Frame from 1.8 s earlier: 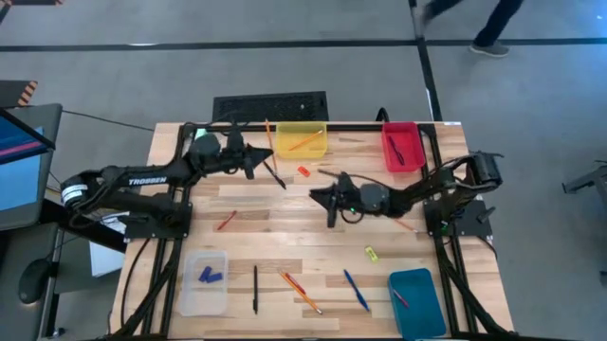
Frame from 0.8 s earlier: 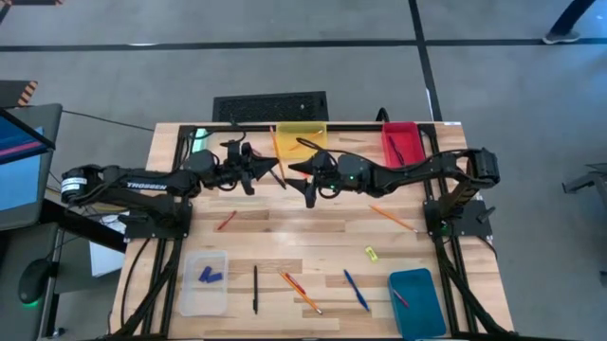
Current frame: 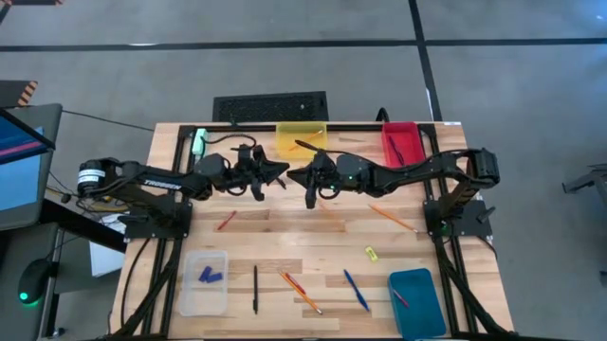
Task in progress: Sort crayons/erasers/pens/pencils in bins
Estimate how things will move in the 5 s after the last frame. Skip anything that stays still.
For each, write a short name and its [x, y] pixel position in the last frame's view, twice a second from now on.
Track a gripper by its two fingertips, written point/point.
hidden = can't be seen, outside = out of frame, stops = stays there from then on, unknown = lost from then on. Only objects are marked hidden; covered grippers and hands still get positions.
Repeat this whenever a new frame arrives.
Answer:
orange pencil: [326, 209] [345, 206] [363, 203] [376, 199] [371, 195] [359, 199] [322, 193] [301, 188] [297, 188] [297, 189] [294, 179]
orange pencil: [394, 219] [395, 217] [396, 215] [397, 213] [402, 205] [405, 202] stops
robot's left gripper: [289, 165]/[289, 165] [286, 177]/[286, 177] [280, 185]/[280, 185] [280, 186]/[280, 186] [280, 187]/[280, 187] [280, 182]/[280, 188] [279, 179]/[280, 184] [282, 170]/[283, 178] [296, 173]/[296, 181] [295, 174]/[295, 175] [293, 164]/[292, 165]
robot's right gripper: [286, 174]/[287, 172] [315, 199]/[315, 198] [350, 200]/[355, 194] [357, 192]/[361, 187] [360, 194]/[362, 191] [350, 196]/[350, 195] [317, 194]/[317, 193] [297, 185]/[297, 184] [294, 185]/[294, 185] [294, 187]/[294, 185] [294, 191]/[297, 179]

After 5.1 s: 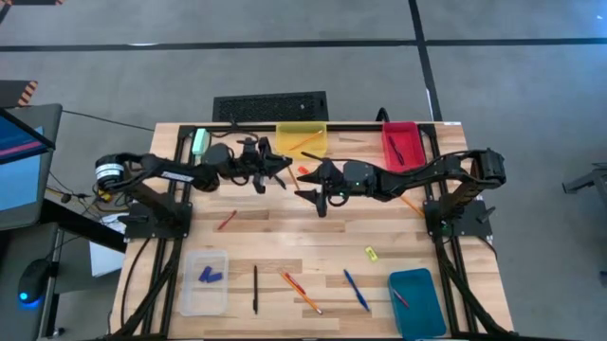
orange pencil: [293, 176] hidden [292, 128] hidden [303, 135] stops
robot's left gripper: [292, 160]/[292, 160] [293, 138]/[293, 138] [302, 119]/[302, 119] [310, 111]/[310, 112] [315, 125]/[315, 126] [313, 123]/[315, 128] [313, 121]/[313, 121] [295, 159]/[295, 159] [271, 172]/[271, 172] [265, 171]/[265, 171] [265, 171]/[265, 171]
robot's right gripper: [294, 192]/[297, 179] [300, 198]/[301, 190] [301, 206]/[301, 204] [302, 206]/[302, 206] [302, 208]/[302, 207] [302, 208]/[302, 208] [303, 208]/[303, 208] [304, 208]/[304, 208] [298, 194]/[298, 194] [282, 183]/[283, 182] [280, 182]/[284, 177]

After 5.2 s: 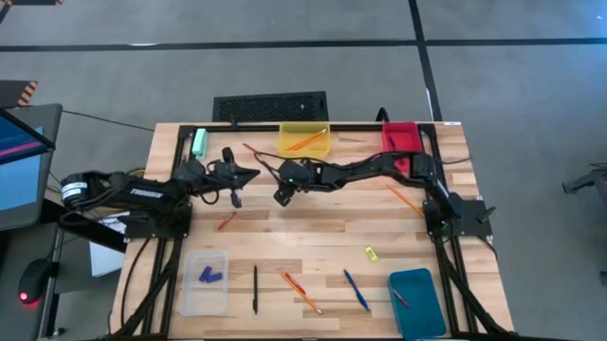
black pen: [274, 174] [276, 177] [279, 180] hidden hidden hidden [323, 201] [324, 200] [326, 199] [343, 185] [369, 164]
robot's right gripper: [278, 184]/[284, 176] [278, 184]/[283, 178] [286, 189]/[288, 187] [305, 198]/[306, 197] [325, 211]/[327, 209] [321, 207]/[330, 199] [319, 203]/[323, 199] [320, 205]/[324, 201] [324, 203]/[324, 202] [330, 191]/[331, 190] [381, 148]/[382, 147]

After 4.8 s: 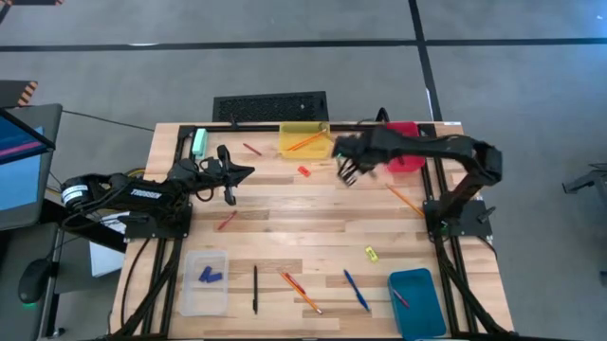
black pen: [364, 167] [377, 160] [390, 153] [401, 148] stops
robot's left gripper: [255, 168]/[255, 169] [255, 169]/[255, 169] [255, 168]/[255, 169] [255, 169]/[255, 169] [255, 168]/[255, 169] [255, 168]/[255, 169] [255, 168]/[255, 169] [271, 180]/[271, 180] [249, 206]/[250, 207] [224, 212]/[229, 218] [228, 212]/[232, 217]
robot's right gripper: [361, 165]/[361, 164] [396, 140]/[397, 140] [398, 140]/[400, 139] [397, 144]/[399, 143] [391, 148]/[396, 146] [392, 137]/[396, 135] [361, 156]/[361, 156] [341, 188]/[341, 188] [342, 183]/[342, 183] [342, 177]/[342, 177] [340, 174]/[340, 174]

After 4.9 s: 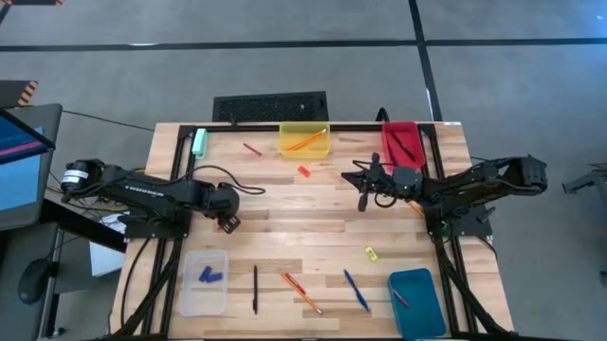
red crayon: [227, 221] [227, 221] [226, 220] [254, 205] [271, 198] [275, 194] [277, 189] [281, 189] [283, 190] [283, 191] [324, 224]
robot's left gripper: [226, 210]/[231, 216] [228, 213]/[232, 217] [231, 216]/[231, 217] [257, 202]/[258, 202] [275, 192]/[275, 192] [277, 186]/[278, 187] [278, 182]/[278, 183] [283, 182]/[283, 182] [284, 184]/[285, 184] [283, 186]/[284, 191] [267, 175]/[268, 181]
robot's right gripper: [341, 175]/[341, 175] [340, 176]/[340, 176] [340, 176]/[340, 176] [339, 179]/[339, 179] [308, 196]/[308, 194] [278, 195]/[280, 189] [277, 194]/[279, 189] [277, 193]/[278, 189] [277, 192]/[278, 191] [277, 193]/[277, 192] [300, 210]/[300, 209]

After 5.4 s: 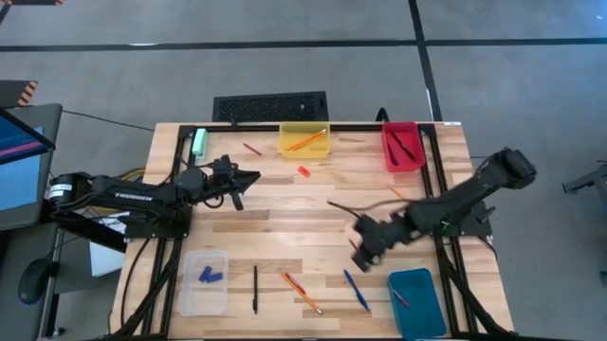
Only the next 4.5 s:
red crayon: [358, 250] hidden hidden hidden hidden hidden [418, 282] stops
robot's right gripper: [354, 256]/[355, 254] [410, 302]/[411, 301] [411, 294]/[412, 294] [412, 289]/[414, 288] [411, 290]/[417, 288] [414, 283]/[420, 280] [365, 238]/[365, 237] [336, 204]/[336, 204] [310, 186]/[311, 185] [302, 179]/[310, 169]

